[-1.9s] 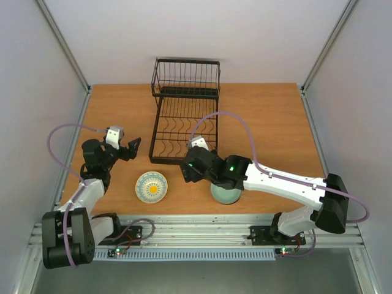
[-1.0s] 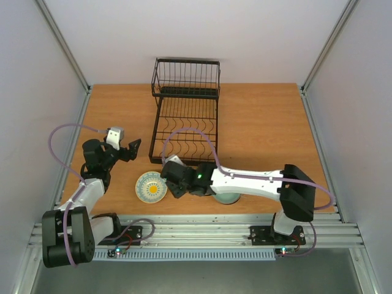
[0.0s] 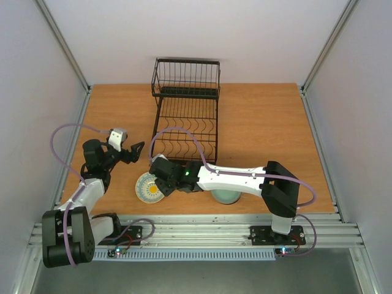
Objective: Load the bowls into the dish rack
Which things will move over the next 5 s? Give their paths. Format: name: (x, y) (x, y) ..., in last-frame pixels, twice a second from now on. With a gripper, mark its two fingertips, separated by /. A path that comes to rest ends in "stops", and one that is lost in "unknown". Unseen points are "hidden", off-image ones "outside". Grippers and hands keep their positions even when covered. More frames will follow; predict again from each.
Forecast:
yellow and teal patterned bowl: (151, 187) (151, 187) (151, 188) (155, 182) (159, 177) (163, 173) (163, 169) (162, 167) (158, 163) (153, 161) (153, 160)
robot's left gripper: (128, 134)/(144, 143) (129, 135)/(145, 144) (129, 135)/(145, 144) (136, 136)/(149, 149) (144, 145)/(151, 160) (149, 151)/(153, 161) (157, 159)/(157, 159) (157, 159)/(157, 159) (152, 154)/(152, 154) (147, 151)/(147, 151) (146, 150)/(146, 150)
robot's right gripper: (154, 183)/(159, 174) (154, 182)/(158, 175) (156, 176)/(156, 175) (157, 171)/(157, 171) (164, 164)/(164, 164) (165, 160)/(165, 160) (164, 157)/(164, 157) (164, 164)/(176, 148) (160, 184)/(172, 160) (157, 177)/(169, 156) (152, 175)/(162, 156)

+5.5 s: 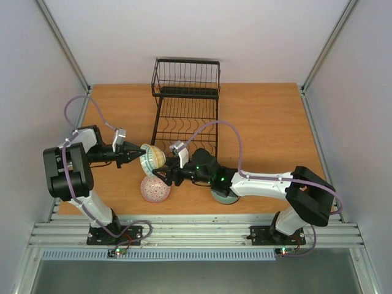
yellow and teal patterned bowl: (153, 160) (162, 153) (173, 139) (174, 128) (175, 116) (174, 123) (182, 126) (188, 122) (200, 112) (203, 109) (203, 110)
robot's left gripper: (146, 149)/(146, 150) (138, 137)/(140, 150) (126, 131)/(131, 145) (122, 120)/(124, 129) (115, 114)/(126, 127) (113, 124)/(130, 124) (114, 131)/(133, 130) stops
robot's right gripper: (152, 172)/(159, 157) (158, 164)/(166, 148) (168, 152)/(177, 135) (170, 141)/(180, 124) (169, 130)/(180, 112) (169, 138)/(177, 120) (178, 134)/(183, 119) (183, 130)/(184, 116) (197, 118)/(199, 105) (198, 116)/(199, 102) (196, 122)/(198, 103)

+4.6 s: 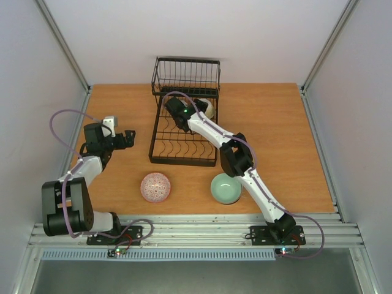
dotted white bowl with pink interior: (155, 187) (155, 187) (155, 187) (155, 187) (155, 187) (155, 187) (154, 187) (152, 190) (155, 187) (154, 182) (153, 174)
robot's left gripper: (116, 132)/(135, 131) (116, 132)/(135, 132) (117, 131)/(136, 132) (118, 131)/(136, 131) (118, 131)/(137, 131) (118, 131)/(137, 131) (118, 131)/(137, 132) (120, 131)/(138, 133) (126, 130)/(143, 134) (133, 132)/(148, 146) (138, 146)/(150, 161)
robot's right gripper: (198, 118)/(200, 100) (187, 126)/(190, 106) (181, 139)/(186, 131) (167, 175)/(171, 168) (160, 178)/(163, 172) (157, 178)/(159, 172) (157, 176)/(158, 174) (155, 177)/(155, 177) (156, 173)/(156, 173) (155, 168)/(155, 168) (155, 161)/(155, 161)

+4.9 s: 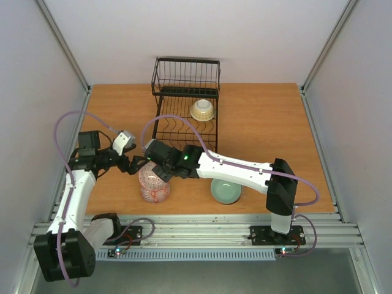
dotted white bowl with pink interior: (153, 175) (156, 168) (155, 166) (153, 167) (154, 170) (155, 173) (155, 173) (155, 173) (164, 162) (170, 128) (167, 121)
robot's left gripper: (137, 144)/(149, 159) (140, 150)/(151, 167) (146, 157)/(148, 161) (147, 159)/(147, 159) (149, 161)/(149, 162) (150, 164)/(150, 164) (150, 164)/(151, 164) (150, 164)/(150, 164) (147, 157)/(152, 166) (139, 150)/(150, 160) (136, 149)/(147, 158)
robot's right gripper: (154, 162)/(154, 162) (159, 155)/(159, 155) (157, 153)/(157, 153) (149, 154)/(149, 154) (157, 163)/(169, 140) (156, 174)/(163, 153) (156, 178)/(162, 159) (156, 177)/(160, 165) (158, 174)/(163, 161) (161, 145)/(169, 130) (160, 131)/(165, 116)

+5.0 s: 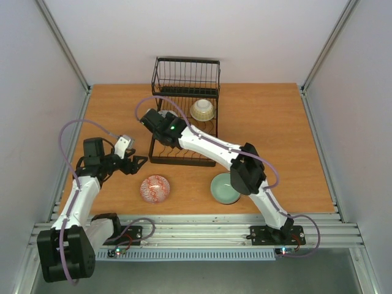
dotted white bowl with pink interior: (167, 121) (174, 113) (176, 109) (177, 108) stops
red and blue patterned bowl: (155, 189) (155, 189) (155, 189) (155, 189) (155, 189) (155, 189) (155, 189) (155, 189) (155, 189) (154, 191) (163, 184)
robot's left gripper: (136, 149)/(147, 158) (136, 150)/(147, 158) (137, 150)/(148, 159) (137, 150)/(148, 159) (137, 151)/(148, 160) (137, 151)/(148, 160) (138, 152)/(148, 161) (138, 152)/(148, 161) (138, 152)/(148, 161) (140, 153)/(150, 163) (147, 161)/(151, 168)
robot's right gripper: (160, 129)/(164, 114) (170, 121)/(169, 108) (173, 113)/(172, 101) (174, 115)/(173, 99) (178, 119)/(179, 101) (172, 127)/(178, 109) (173, 159)/(177, 151) (161, 173)/(165, 166) (159, 183)/(162, 178) (159, 180)/(159, 180) (167, 172)/(167, 172)

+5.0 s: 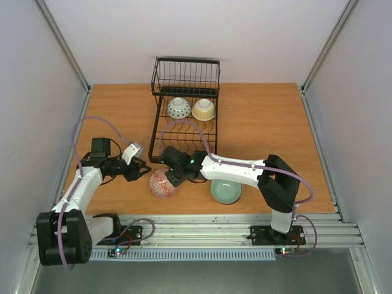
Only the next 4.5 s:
red and blue patterned bowl: (164, 183) (160, 174) (156, 173) (156, 176) (156, 177) (157, 178) (157, 178) (162, 172) (172, 159) (183, 141)
robot's left gripper: (147, 162)/(151, 168) (149, 166)/(153, 171) (149, 166)/(149, 166) (151, 167)/(151, 167) (152, 168)/(152, 168) (152, 169)/(153, 170) (152, 169)/(152, 169) (152, 166)/(154, 170) (149, 163)/(154, 169) (149, 163)/(154, 170)
robot's right gripper: (167, 171)/(167, 171) (164, 160)/(164, 160) (158, 163)/(160, 159) (160, 174)/(173, 155) (158, 179)/(167, 163) (159, 182)/(167, 167) (160, 180)/(164, 172) (163, 179)/(168, 169) (168, 160)/(177, 148) (173, 149)/(183, 137)

